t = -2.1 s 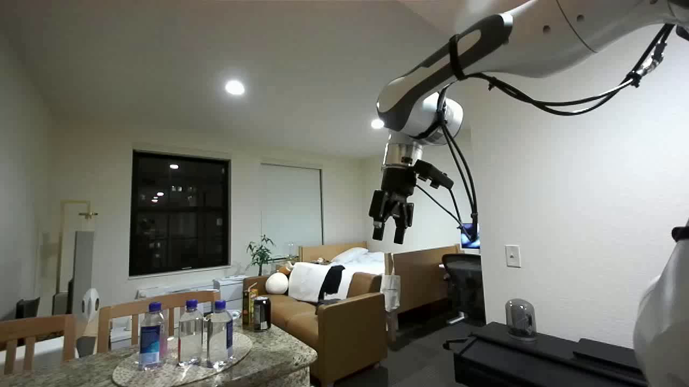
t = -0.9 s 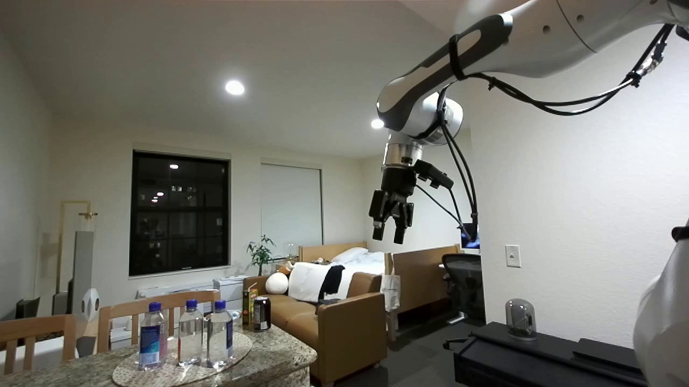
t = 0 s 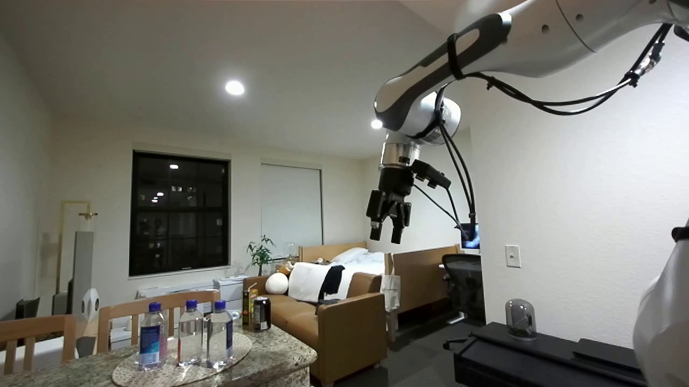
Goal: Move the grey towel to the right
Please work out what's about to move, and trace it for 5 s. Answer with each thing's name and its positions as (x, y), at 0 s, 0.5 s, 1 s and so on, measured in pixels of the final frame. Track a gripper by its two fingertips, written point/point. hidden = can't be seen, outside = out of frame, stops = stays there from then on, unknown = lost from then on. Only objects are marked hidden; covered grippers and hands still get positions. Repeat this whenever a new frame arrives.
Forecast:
gripper: (395, 243)/(376, 241) (373, 250)/(354, 250) (332, 273)/(307, 278) (278, 309)/(238, 324) (259, 328)/(213, 348) (259, 329)/(212, 349) (234, 351)/(181, 377) outside outside outside outside

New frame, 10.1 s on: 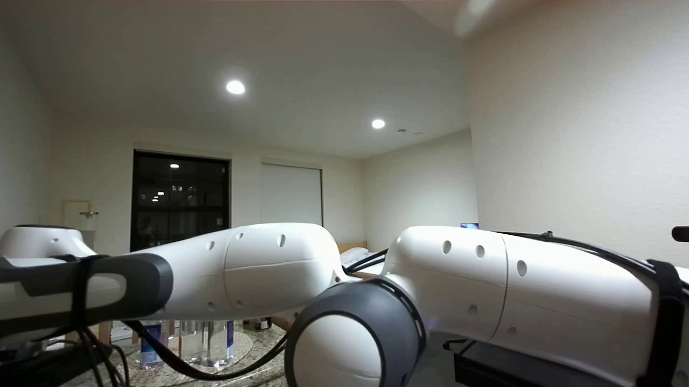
grey towel: hidden hidden hidden (32, 381) (54, 374) (98, 366) (143, 359) (186, 354) (212, 350) (217, 349) (219, 349)
gripper: outside outside outside outside (68, 373)/(63, 375) (111, 354)/(106, 356) (153, 339)/(149, 339) (201, 330)/(199, 330) (222, 321)/(219, 321) stops

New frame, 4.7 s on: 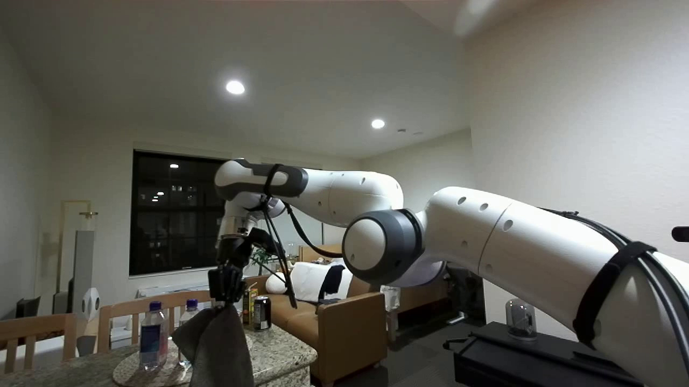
grey towel: (217, 349) (220, 349) (245, 346) (265, 349) (276, 350) (282, 350) (287, 350) hidden hidden hidden hidden
gripper: (224, 321)/(222, 321) (227, 322)/(224, 322) (251, 316)/(249, 315) (271, 322)/(268, 321) (282, 325)/(279, 325) (291, 323)/(288, 323) (294, 325)/(291, 325) (320, 320)/(306, 320) (343, 312)/(316, 313) (351, 298)/(323, 301) (359, 266)/(332, 272)

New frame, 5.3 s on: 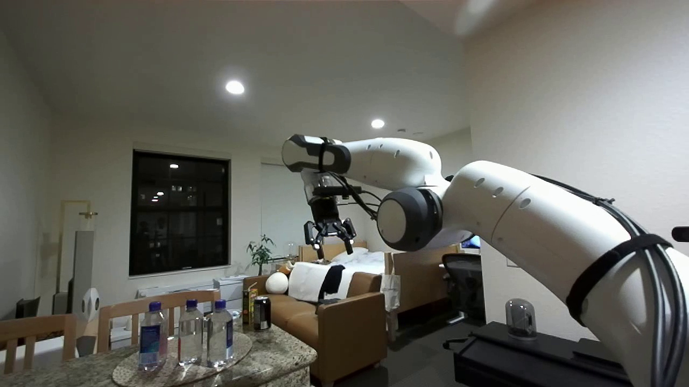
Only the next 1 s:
gripper: (350, 254)/(324, 259) (330, 235)/(304, 238) (315, 221)/(289, 222)

